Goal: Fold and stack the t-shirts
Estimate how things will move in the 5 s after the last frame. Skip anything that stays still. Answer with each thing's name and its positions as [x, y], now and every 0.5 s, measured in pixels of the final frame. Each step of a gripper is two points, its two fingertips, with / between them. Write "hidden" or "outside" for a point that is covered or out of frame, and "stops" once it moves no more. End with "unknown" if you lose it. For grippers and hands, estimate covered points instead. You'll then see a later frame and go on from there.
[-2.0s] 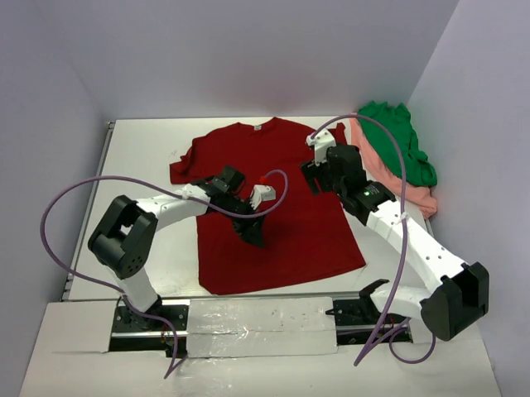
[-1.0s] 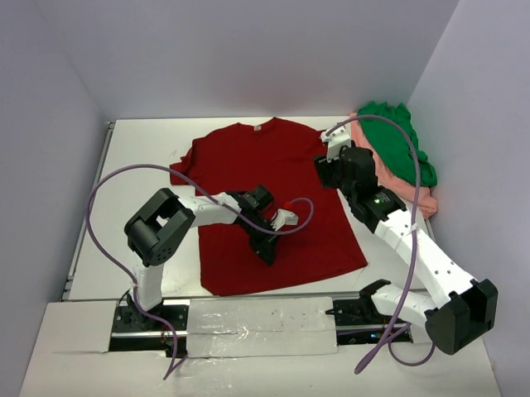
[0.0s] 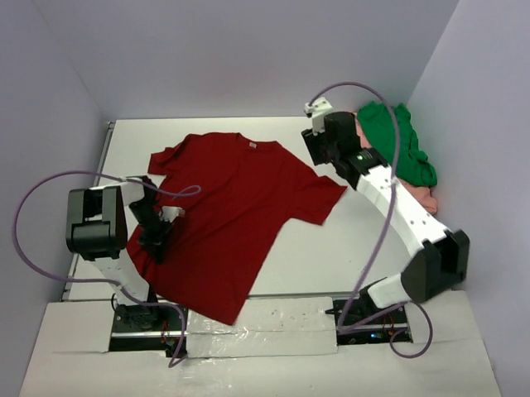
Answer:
red t-shirt: [224, 217] [221, 217] [220, 217] [227, 217] [243, 217] [261, 219] [272, 220] [272, 220] [270, 220] [254, 215] [242, 206]
left gripper: [157, 263]/[161, 261] [152, 258]/[156, 257] [151, 253]/[155, 252] [151, 247]/[156, 246] [153, 241]/[157, 240] [164, 231]/[168, 228] [176, 227]/[180, 225] [173, 236]/[176, 234] [163, 231]/[166, 229] [153, 200]/[157, 199] [147, 171]/[151, 171]
right gripper: [316, 165]/[326, 162] [277, 159]/[287, 158] [262, 172]/[270, 170] [273, 187]/[279, 185] [301, 199]/[306, 197] [336, 206]/[340, 205] [348, 199]/[354, 197] [334, 174]/[342, 173] [333, 161]/[341, 162] [336, 155]/[342, 158] [339, 158]/[346, 162]

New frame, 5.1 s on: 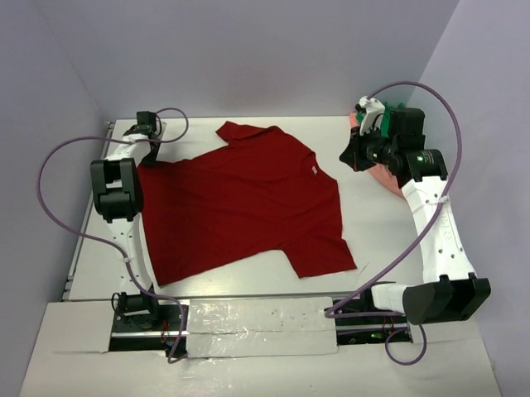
red t-shirt: [239, 204] [232, 203] [232, 203] [232, 203] [232, 203] [232, 203] [232, 203] [232, 203] [232, 203] [232, 203] [251, 200]
left gripper: [146, 166]/[150, 165] [137, 170]/[142, 168] [150, 165]/[156, 160] [149, 175]/[156, 160] [147, 180]/[155, 163] [147, 181]/[155, 165] [147, 182]/[156, 166] [148, 183]/[157, 167] [149, 187]/[159, 171] [153, 188]/[163, 173] [154, 189]/[164, 174]
right gripper: [340, 159]/[346, 162] [316, 176]/[324, 176] [285, 179]/[292, 177] [292, 177]/[300, 175] [302, 174]/[311, 172] [307, 173]/[316, 171] [311, 172]/[320, 171] [319, 172]/[327, 170] [302, 160]/[310, 157] [295, 175]/[302, 173] [315, 179]/[321, 177]

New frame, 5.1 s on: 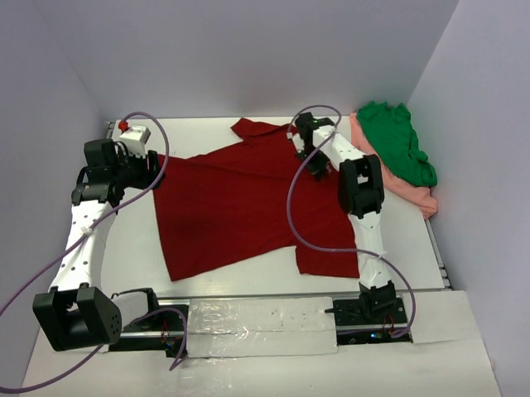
red t-shirt: [253, 199] [289, 199] [290, 198] [290, 198] [290, 198] [283, 200] [276, 202] [267, 203] [258, 204] [252, 205] [252, 205]
left gripper: [154, 189]/[164, 174] [160, 189]/[171, 176] [179, 193]/[190, 186] [193, 188]/[205, 185] [192, 180]/[204, 178] [182, 187]/[194, 186] [170, 197]/[183, 197] [163, 195]/[176, 194] [160, 184]/[172, 181] [154, 176]/[166, 172] [143, 170]/[156, 166]
right gripper: [317, 179]/[323, 177] [352, 182]/[357, 179] [329, 176]/[337, 173] [318, 165]/[328, 162] [326, 153]/[337, 151] [332, 149]/[343, 147] [336, 148]/[348, 147] [330, 152]/[341, 150] [315, 159]/[327, 156] [299, 160]/[311, 156] [284, 150]/[295, 145]

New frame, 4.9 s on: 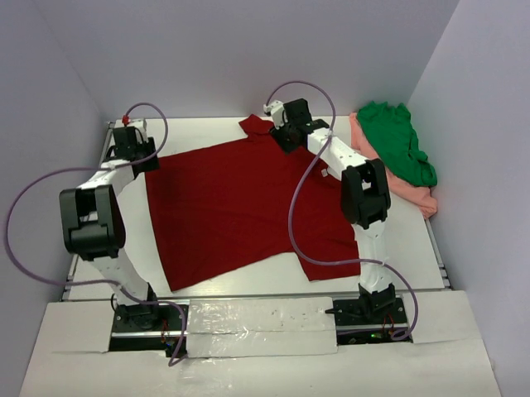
left gripper: [147, 171]/[159, 168] [135, 166]/[148, 161] [137, 169]/[149, 165] [138, 175]/[151, 170] [138, 176]/[150, 171] [135, 170]/[147, 164] [132, 165]/[143, 158] [131, 165]/[142, 156] [133, 170]/[144, 159] [136, 175]/[145, 163] [136, 176]/[145, 164]
right gripper: [286, 153]/[296, 148] [280, 142]/[290, 138] [260, 138]/[270, 137] [256, 140]/[266, 138] [257, 144]/[267, 142] [268, 153]/[277, 150] [278, 161]/[287, 158] [281, 178]/[287, 175] [283, 205]/[289, 203] [285, 203]/[290, 201] [287, 187]/[293, 184]

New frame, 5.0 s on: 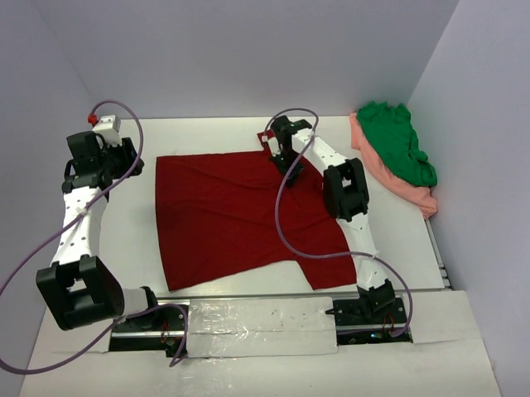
left gripper: [135, 175]/[144, 163] [141, 183]/[151, 171] [150, 196]/[161, 186] [171, 233]/[180, 229] [185, 249]/[189, 246] [180, 264]/[184, 261] [171, 275]/[175, 272] [150, 272]/[155, 271] [154, 220]/[162, 218] [157, 188]/[169, 184] [156, 187]/[167, 180]
right gripper: [287, 187]/[293, 184] [286, 186]/[294, 184] [283, 183]/[293, 180] [281, 168]/[292, 164] [290, 155]/[301, 152] [299, 146]/[311, 144] [304, 136]/[316, 135] [305, 135]/[318, 135] [298, 151]/[309, 148] [281, 154]/[291, 150] [270, 161]/[281, 157]

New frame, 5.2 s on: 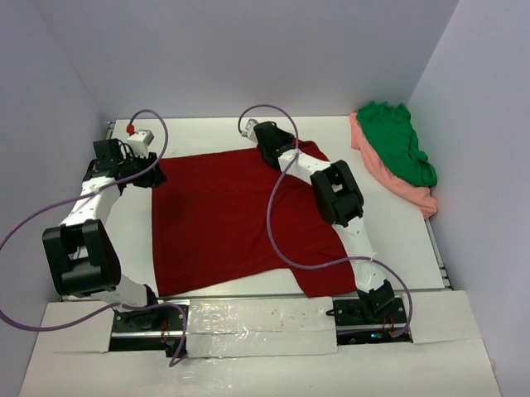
left gripper: [156, 187]/[166, 179] [156, 188]/[166, 179] [156, 189]/[166, 180] [156, 189]/[167, 181] [156, 189]/[167, 181] [154, 191]/[165, 184] [146, 178]/[157, 173] [141, 160]/[154, 157] [147, 163]/[159, 160] [150, 165]/[159, 163] [155, 165]/[160, 163]
right gripper: [267, 163]/[277, 160] [263, 156]/[273, 154] [264, 151]/[272, 149] stops

